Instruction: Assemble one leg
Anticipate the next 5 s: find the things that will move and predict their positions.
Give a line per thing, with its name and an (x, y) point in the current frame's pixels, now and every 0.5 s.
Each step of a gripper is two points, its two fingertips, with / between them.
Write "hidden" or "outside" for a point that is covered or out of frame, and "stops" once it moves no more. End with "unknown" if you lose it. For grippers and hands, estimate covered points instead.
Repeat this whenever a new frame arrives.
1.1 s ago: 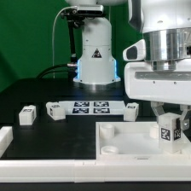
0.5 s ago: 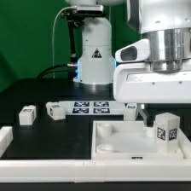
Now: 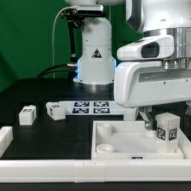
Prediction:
white square tabletop: (136, 141) (136, 141) (137, 141) (139, 141) (140, 141) (138, 141) (138, 141) (138, 141) (138, 141) (137, 141) (139, 141)
gripper: (155, 129)/(185, 124) (158, 130)/(180, 125) (163, 129)/(175, 126) (163, 127)/(180, 127) (163, 127)/(178, 128) (156, 127)/(189, 128) (152, 128)/(187, 125) (157, 127)/(185, 123) (163, 126)/(179, 124) (164, 126)/(178, 125) (164, 125)/(181, 125)

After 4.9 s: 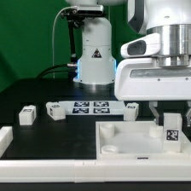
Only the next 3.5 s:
white table leg: (172, 133) (161, 134) (161, 134) (161, 134) (161, 134) (157, 134) (147, 133) (140, 133)
white square tabletop: (141, 142) (131, 140) (131, 140) (131, 140) (131, 140) (129, 140) (123, 139) (119, 139)
gripper: (165, 125)/(182, 125) (152, 125)/(173, 127) (145, 125)/(182, 127) (150, 125)/(179, 123) (151, 126)/(168, 122) (152, 125)/(161, 123) (142, 125)/(155, 124) (127, 123)/(149, 123)

